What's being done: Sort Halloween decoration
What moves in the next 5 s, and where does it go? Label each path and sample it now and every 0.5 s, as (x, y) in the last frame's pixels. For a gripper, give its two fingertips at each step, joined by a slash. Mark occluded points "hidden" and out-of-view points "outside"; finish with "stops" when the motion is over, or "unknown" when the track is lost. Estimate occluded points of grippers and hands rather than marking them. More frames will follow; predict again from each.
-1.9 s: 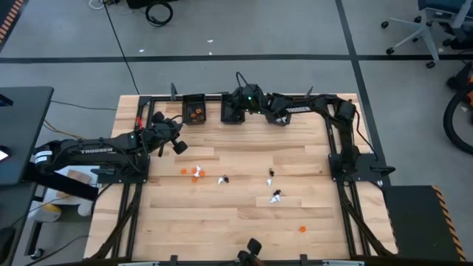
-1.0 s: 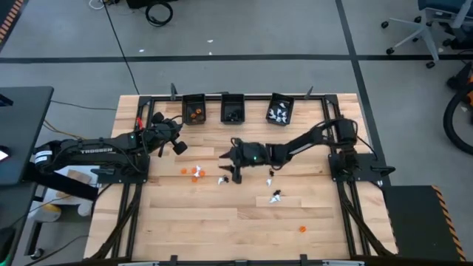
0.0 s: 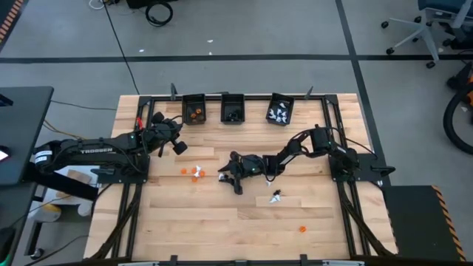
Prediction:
black figurine: (226, 177) hidden hidden hidden hidden hidden hidden hidden (245, 160) stops
robot's right gripper: (221, 182)/(220, 173) (225, 175)/(225, 169) (232, 167)/(232, 160) (238, 163)/(238, 156) (238, 164)/(239, 155) (236, 161)/(237, 153) (236, 159)/(237, 156) (242, 153)/(242, 150) (252, 141)/(253, 138) (273, 113)/(275, 110) (272, 113)/(276, 109)

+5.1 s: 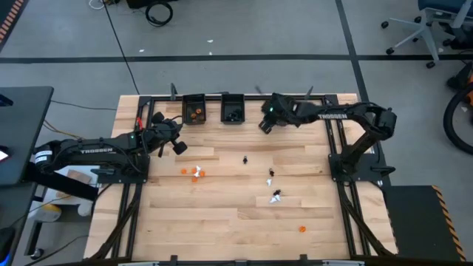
black figurine: (245, 160) (245, 160) (242, 160) (240, 160) (235, 150) hidden hidden hidden hidden (234, 116) (234, 116)
robot's right gripper: (265, 116)/(269, 111) (246, 147)/(248, 140) (242, 162)/(245, 151) (241, 162)/(242, 157) (238, 153)/(239, 152) (230, 121)/(231, 120) (230, 119)/(234, 114) (216, 151)/(218, 144) (204, 175)/(205, 165) (201, 180)/(201, 171) (201, 175)/(201, 170)

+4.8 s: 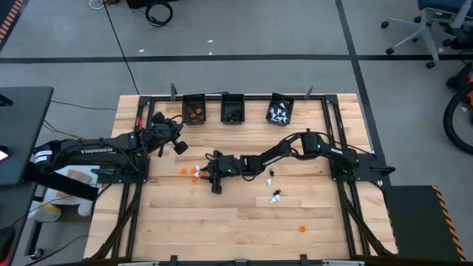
orange pumpkin figurine: (202, 174) (204, 165) (202, 137) (197, 112) stops
robot's left gripper: (183, 126)/(183, 126) (183, 126)/(183, 126) (182, 121)/(182, 121) (180, 119)/(180, 119) (180, 119)/(180, 119) (195, 140)/(195, 140) (197, 157)/(197, 162) (187, 166)/(186, 175) (184, 167)/(184, 176) (184, 169)/(184, 176) (184, 171)/(184, 174)
robot's right gripper: (201, 177)/(201, 170) (202, 167)/(203, 162) (199, 139)/(201, 135) (195, 111)/(198, 108) (196, 117)/(199, 112) (199, 122)/(202, 115) (225, 150)/(227, 142) (230, 165)/(231, 158) stops

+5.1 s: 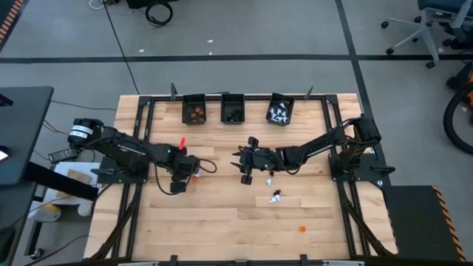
robot's left gripper: (185, 171)/(184, 174) (186, 166)/(186, 168) (189, 157)/(189, 160) (192, 157)/(193, 159) (196, 144)/(197, 147) (195, 113)/(196, 116) (195, 111)/(197, 118) (196, 153)/(196, 161) (199, 157)/(201, 166) (201, 159)/(204, 168) (197, 161)/(200, 168)

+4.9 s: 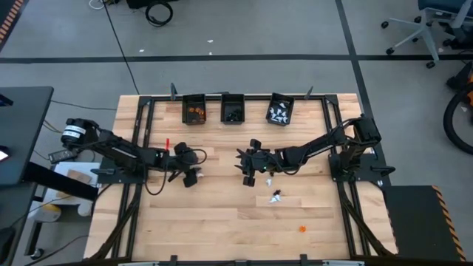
white ghost figurine: (197, 166) hidden hidden (207, 162) (216, 148) (247, 132) (260, 126) (268, 123) (277, 119) stops
robot's left gripper: (198, 160)/(200, 168) (196, 164)/(197, 169) (197, 166)/(197, 167) (206, 162)/(207, 163) (215, 148)/(216, 149) (245, 134)/(245, 135) (271, 119)/(271, 120) (276, 109)/(277, 111) (279, 122)/(280, 129) (261, 162)/(259, 168) (216, 173)/(214, 180)
robot's right gripper: (235, 165)/(236, 158) (235, 165)/(236, 158) (236, 165)/(237, 158) (254, 153)/(257, 146) (279, 135)/(284, 130) (295, 130)/(301, 125) (301, 133)/(307, 129) (296, 135)/(303, 131) (299, 135)/(305, 131) (288, 147)/(293, 142) (273, 156)/(276, 149)

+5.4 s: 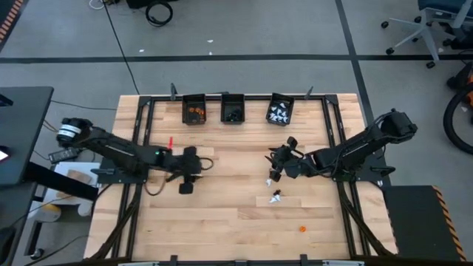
robot's left gripper: (203, 170)/(203, 176) (196, 164)/(197, 170) (193, 163)/(195, 171) (192, 166)/(193, 174) (191, 170)/(192, 172) (194, 171)/(194, 171) (197, 170)/(197, 170) (197, 175)/(197, 177) (195, 177)/(194, 184) stops
robot's right gripper: (265, 156)/(268, 149) (257, 153)/(260, 146) (254, 155)/(257, 148) stops

